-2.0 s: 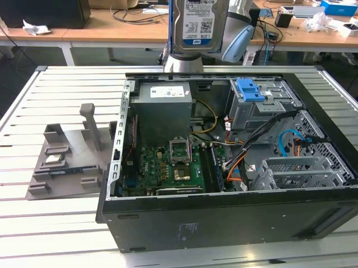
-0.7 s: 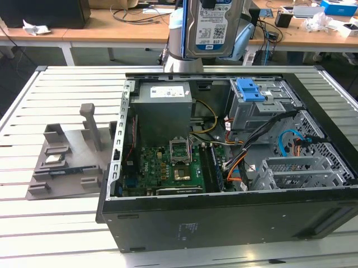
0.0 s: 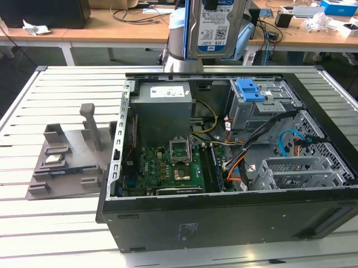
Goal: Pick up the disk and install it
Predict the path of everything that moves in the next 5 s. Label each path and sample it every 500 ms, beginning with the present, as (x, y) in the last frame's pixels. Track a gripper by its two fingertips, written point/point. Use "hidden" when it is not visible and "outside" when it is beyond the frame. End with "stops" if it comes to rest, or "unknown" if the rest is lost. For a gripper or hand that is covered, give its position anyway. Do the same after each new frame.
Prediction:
hard disk in blue caddy: (214, 18) (215, 19) (216, 20) (217, 23) (218, 25) (219, 26) (220, 28) (221, 30) (222, 32) (223, 33) (223, 35)
gripper: (210, 4)/(214, 9) (212, 6)/(216, 11) (212, 7)/(216, 12) (213, 9)/(218, 14) (214, 11)/(219, 16) (215, 13)/(220, 18) (216, 14)/(220, 20) (217, 16)/(221, 21) (217, 17)/(222, 23) (218, 19)/(223, 25) (219, 21)/(224, 27)

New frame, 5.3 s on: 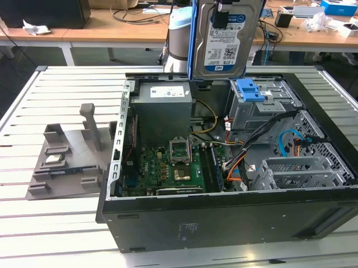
hard disk in blue caddy: (224, 36) (225, 38) (225, 39) (226, 41) (227, 43) (228, 45) (229, 46) (230, 49) (231, 51) (232, 53) (233, 56)
gripper: (219, 22)/(224, 28) (220, 23)/(225, 30) (221, 25)/(226, 31) (221, 26)/(227, 33) (222, 28)/(227, 35) (223, 29)/(228, 36) (224, 32)/(230, 39) (225, 34)/(230, 41) (225, 35)/(231, 42) (226, 37)/(232, 45) (227, 39)/(233, 47)

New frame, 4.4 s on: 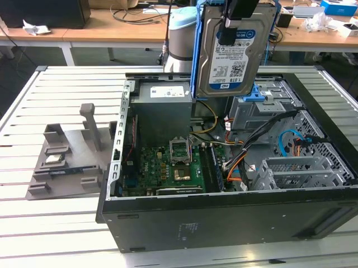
hard disk in blue caddy: (232, 52) (233, 55) (234, 58) (235, 61) (237, 64) (239, 67) (241, 71) (243, 75) (245, 79) (247, 84) (250, 89)
gripper: (226, 37)/(232, 45) (227, 39)/(233, 47) (228, 41)/(235, 50) (230, 44)/(236, 53) (231, 47)/(237, 56) (232, 50)/(239, 59) (235, 54)/(242, 64) (236, 58)/(244, 68) (238, 62)/(246, 72) (240, 66)/(248, 77) (242, 69)/(251, 81)

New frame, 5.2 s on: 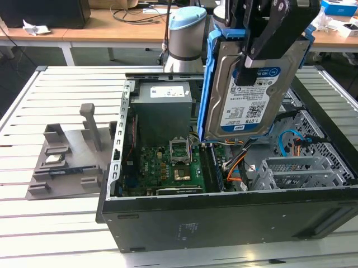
hard disk in blue caddy: (251, 91) (255, 99) (257, 104) (260, 108) (259, 107) (259, 106) (260, 107) (261, 108) (262, 109) (273, 109) (286, 109)
gripper: (243, 72)/(252, 84) (247, 79)/(256, 92) (250, 84)/(259, 98) (251, 88)/(261, 102) (252, 88)/(261, 103) (251, 85)/(259, 100) (251, 86)/(260, 101) (252, 86)/(260, 101) (253, 88)/(262, 103) (261, 89)/(270, 104) (277, 89)/(287, 104)

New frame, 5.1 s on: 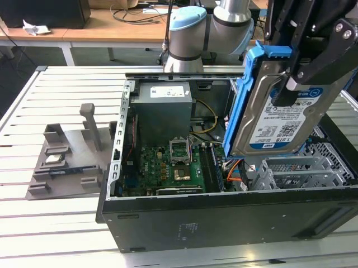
hard disk in blue caddy: (289, 109) (298, 110) (307, 112) (314, 113) (317, 117) (323, 119) (326, 122) (327, 126) (328, 130) stops
gripper: (279, 89)/(289, 104) (291, 89)/(301, 104) (302, 90)/(314, 105) (308, 94)/(320, 109) (311, 97)/(323, 112) (318, 99)/(330, 114) (320, 104)/(332, 118) (320, 107)/(332, 122) (322, 112)/(333, 126) (322, 114)/(333, 128) (322, 115)/(332, 128)

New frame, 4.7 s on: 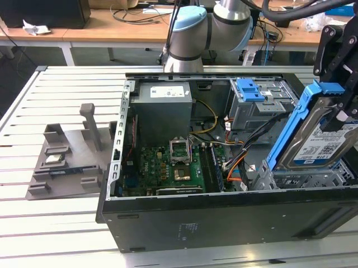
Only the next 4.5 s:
hard disk in blue caddy: (329, 132) (328, 132) (327, 132) (327, 132) (327, 132) (327, 132) (326, 131) (326, 131) (324, 133) (322, 137)
gripper: (322, 114)/(333, 128) (321, 115)/(332, 129) (321, 116)/(331, 129) (321, 116)/(331, 129) (321, 116)/(332, 129) (321, 116)/(332, 129) (320, 114)/(330, 127) (320, 115)/(329, 129) (320, 116)/(329, 130) (317, 121)/(326, 134)

